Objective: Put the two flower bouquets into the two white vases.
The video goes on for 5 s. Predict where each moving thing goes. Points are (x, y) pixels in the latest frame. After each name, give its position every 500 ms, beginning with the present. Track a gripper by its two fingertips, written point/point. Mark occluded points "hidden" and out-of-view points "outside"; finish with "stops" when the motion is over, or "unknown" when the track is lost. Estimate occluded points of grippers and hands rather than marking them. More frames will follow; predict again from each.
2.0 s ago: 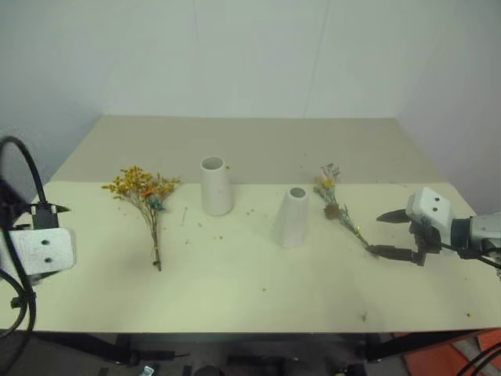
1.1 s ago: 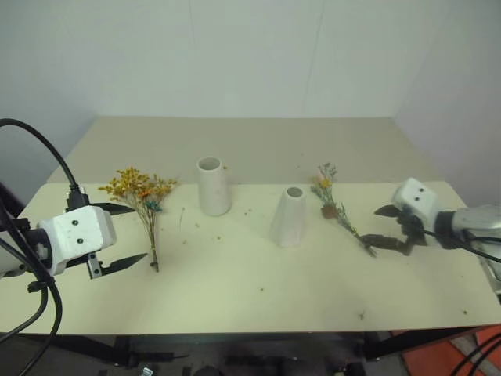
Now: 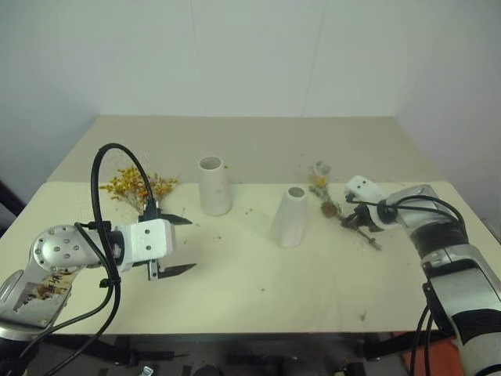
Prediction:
mixed bouquet with pine cone: (335, 202) (355, 151) (379, 65) (355, 72) (328, 93) (330, 94) (332, 100) (332, 103) (312, 114) (313, 128) (318, 144)
left gripper: (193, 222)/(196, 264) (188, 221)/(193, 261) (189, 214)/(192, 256) (188, 219)/(191, 260) (187, 219)/(190, 260) (185, 219)/(189, 260) (185, 218)/(189, 258) (186, 215)/(189, 255) stops
right gripper: (348, 219)/(341, 224) (355, 179)/(350, 182) (355, 115)/(350, 116) (328, 117)/(323, 117) (307, 139)/(301, 139) (309, 139)/(303, 139) (312, 141)/(305, 142) (312, 143)/(306, 144) (295, 160)/(288, 161) (300, 163)/(286, 168) (308, 168)/(287, 179)

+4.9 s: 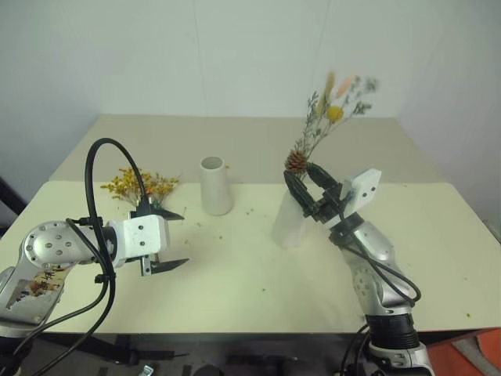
mixed bouquet with pine cone: (318, 142) (319, 152) (320, 162) (320, 166) (323, 165) stops
yellow flower bouquet: (146, 202) (148, 201) (150, 201) (151, 200) (153, 199) (154, 199) (153, 192) (121, 113) (93, 21) (136, 38) (179, 56)
left gripper: (185, 219)/(189, 258) (174, 207)/(185, 231) (164, 196)/(180, 203) (149, 188)/(179, 191) (151, 208)/(179, 213) (152, 222)/(172, 227) (152, 218)/(160, 219) (135, 150)/(139, 150) (132, 67)/(137, 66) (165, 87)/(171, 86) (199, 107)/(205, 106)
right gripper: (308, 163)/(284, 172) (312, 187)/(297, 210) (315, 211)/(310, 249) (308, 224)/(308, 266) (301, 230)/(301, 271) (300, 235)/(298, 274) (302, 235)/(299, 274) (301, 232)/(295, 269) (308, 231)/(295, 267) (308, 234)/(293, 268) (308, 237)/(290, 270)

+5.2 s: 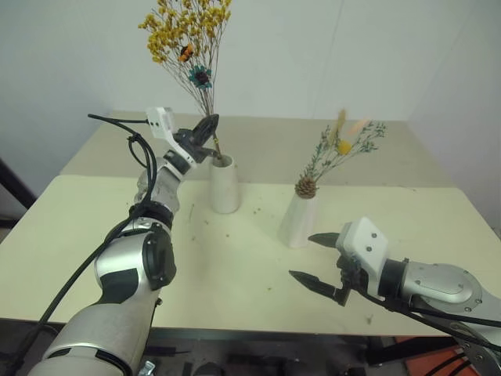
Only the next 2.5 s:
yellow flower bouquet: (196, 63) (206, 85) (220, 121) (219, 127) stops
left gripper: (212, 115)/(218, 114) (215, 121)/(229, 124) (198, 128)/(225, 143) (159, 155)/(180, 176) (139, 215)/(157, 251) (129, 213)/(149, 249)
right gripper: (308, 238)/(289, 271) (309, 241)/(290, 273) (308, 241)/(291, 274) (319, 240)/(303, 272) (369, 228)/(355, 260) (409, 218)/(393, 250)

